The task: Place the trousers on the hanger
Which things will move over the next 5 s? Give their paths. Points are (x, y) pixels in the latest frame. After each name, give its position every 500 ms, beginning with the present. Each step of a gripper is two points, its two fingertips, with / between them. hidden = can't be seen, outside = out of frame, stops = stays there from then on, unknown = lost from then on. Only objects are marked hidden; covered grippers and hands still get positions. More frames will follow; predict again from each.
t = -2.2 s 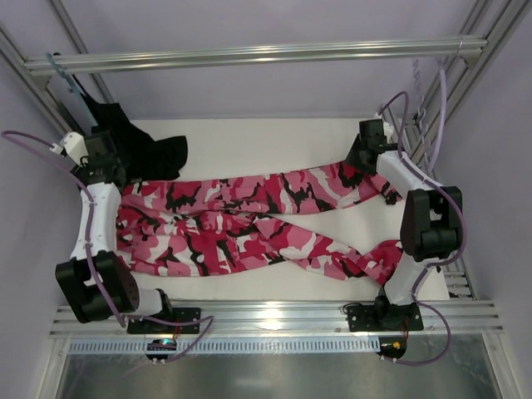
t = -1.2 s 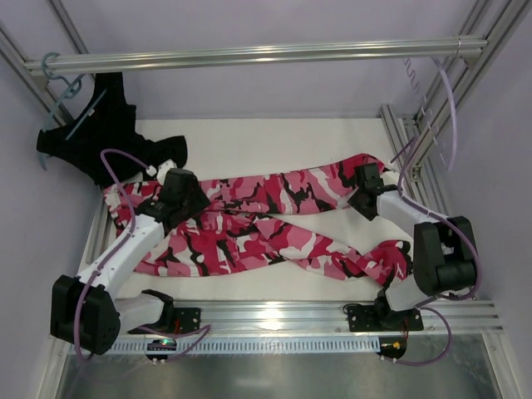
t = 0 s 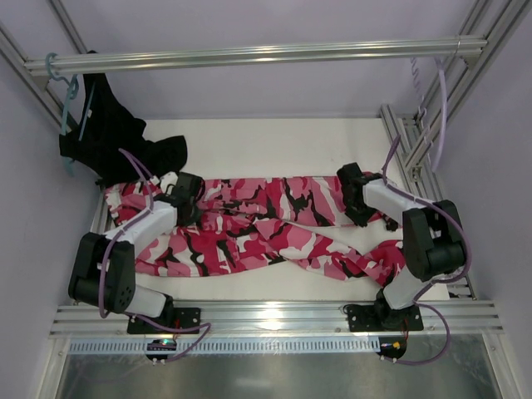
lilac hanger: (431, 112) (441, 111) (442, 108) (445, 108) (447, 109) (454, 108) (443, 107) (443, 109) stops
robot's left gripper: (189, 220)/(191, 218) (186, 213)/(190, 210) (197, 209)/(204, 204) (199, 205)/(206, 200) (199, 202)/(205, 198) (190, 201)/(204, 192) (156, 245)/(168, 229) (135, 271)/(142, 249) (138, 262)/(138, 262) (132, 250)/(132, 249) (136, 246)/(136, 246)
robot's right gripper: (358, 222)/(362, 225) (384, 208)/(398, 220) (392, 211)/(398, 217) (408, 195)/(408, 195) (415, 179)/(416, 180) (408, 194)/(415, 202) (390, 216)/(397, 224) (385, 213)/(393, 221) (390, 215)/(402, 230) (364, 239)/(374, 254) (350, 264)/(357, 280)

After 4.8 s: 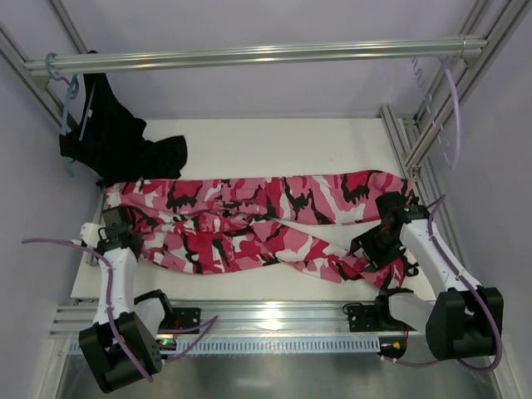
pink camouflage trousers: (252, 222) (252, 222) (252, 221) (253, 222) (256, 223) (258, 224) (259, 224) (259, 224) (259, 224) (262, 228) (266, 232)
robot's left gripper: (134, 248)/(134, 248) (137, 245)/(137, 245) (136, 243)/(136, 243) (132, 240)/(133, 240) (120, 239)/(120, 238) (113, 238)/(113, 238) stops
robot's right gripper: (350, 255)/(360, 270) (350, 262)/(355, 278) (361, 260)/(363, 276) (377, 258)/(377, 258) (402, 222)/(402, 222) (401, 211)/(413, 227) (418, 229)/(429, 251) (411, 236)/(417, 257) (412, 240)/(413, 262) (420, 254)/(420, 254) (464, 237)/(464, 237)

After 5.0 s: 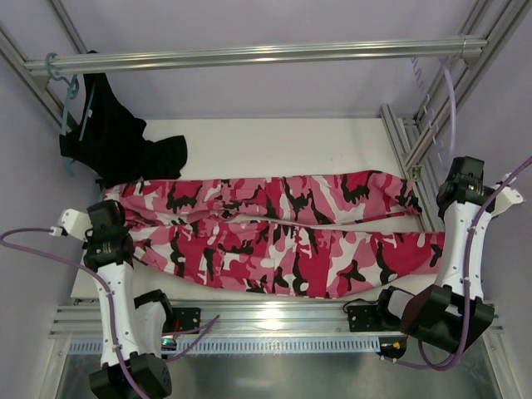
lilac hanger: (438, 112) (434, 93) (449, 106) (442, 104) (441, 110) (437, 112) (434, 109) (438, 112) stops
robot's right gripper: (460, 233)/(460, 233) (407, 207)/(418, 217) (432, 230)/(443, 251) (418, 252)/(424, 269) (421, 258)/(421, 258) (407, 234)/(407, 234) (386, 223)/(398, 232) (417, 234)/(428, 253) (412, 248)/(419, 264) (416, 246)/(421, 257) (428, 252)/(428, 252)

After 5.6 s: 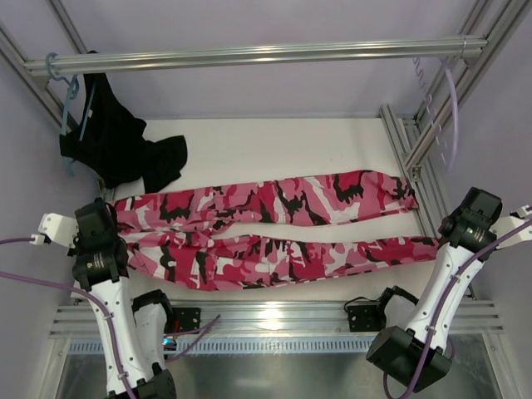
pink camouflage trousers: (258, 235) (251, 246) stops
robot's left gripper: (98, 239)/(98, 238) (97, 265)/(102, 245) (109, 295)/(106, 271) (112, 309)/(103, 281) (120, 303)/(113, 289) (105, 292)/(105, 292) (96, 287)/(96, 287) (87, 279)/(87, 279) (93, 278)/(93, 278) (97, 273)/(96, 272) (100, 268)/(100, 268)
robot's right gripper: (465, 250)/(465, 250) (462, 254)/(462, 254) (454, 244)/(454, 244) (445, 237)/(445, 237) (441, 233)/(441, 233) (456, 228)/(456, 228) (480, 241)/(480, 241) (474, 241)/(474, 241) (447, 238)/(447, 238) (433, 226)/(437, 234) (395, 201)/(403, 210)

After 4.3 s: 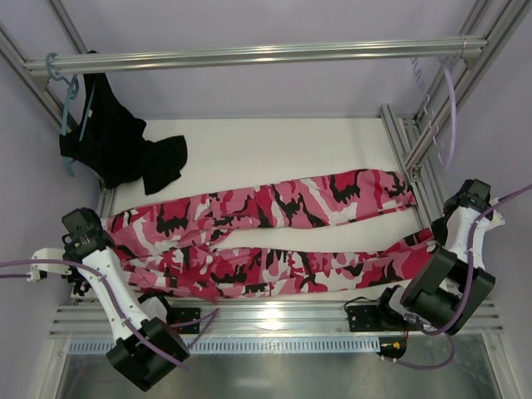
lilac hanger: (438, 112) (437, 112) (430, 112) (428, 110) (424, 104) (424, 101) (423, 99) (422, 98) (421, 95) (421, 95) (424, 100)
robot's left gripper: (93, 274)/(93, 273) (99, 269)/(99, 269) (103, 273)/(101, 259) (129, 244)/(130, 229) (165, 231)/(169, 220) (199, 228)/(210, 221) (207, 236)/(219, 233) (210, 242)/(222, 241) (218, 241)/(219, 241) (213, 245)/(213, 245) (210, 238)/(211, 238)
robot's right gripper: (439, 242)/(439, 243) (412, 206)/(420, 216) (359, 204)/(369, 211) (355, 209)/(364, 216) (352, 211)/(361, 218) (352, 210)/(360, 218) (352, 211)/(360, 218) (352, 211)/(360, 218) (360, 214)/(360, 214) (367, 210)/(367, 210) (367, 211)/(367, 211)

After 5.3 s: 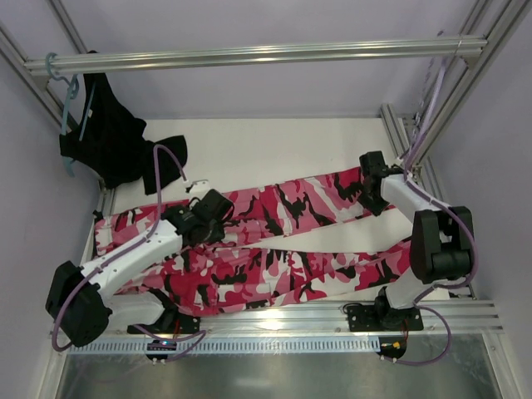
lilac hanger: (427, 106) (436, 112) (435, 111) (438, 111) (433, 112) (431, 112) (435, 112) (436, 112) (436, 112) (437, 112) (430, 112)
robot's left gripper: (199, 234)/(216, 231) (151, 225)/(165, 210) (112, 259)/(121, 233) (93, 287)/(94, 256) (125, 303)/(116, 277) (121, 290)/(116, 277) (128, 251)/(128, 251) (127, 241)/(133, 225) (93, 259)/(98, 237) (110, 298)/(106, 273) (114, 272)/(114, 272)
robot's right gripper: (367, 208)/(373, 214) (407, 222)/(416, 235) (416, 233)/(425, 245) (419, 240)/(422, 244) (419, 240)/(419, 241) (420, 234)/(420, 235) (420, 234)/(421, 235) (421, 233)/(421, 234) stops

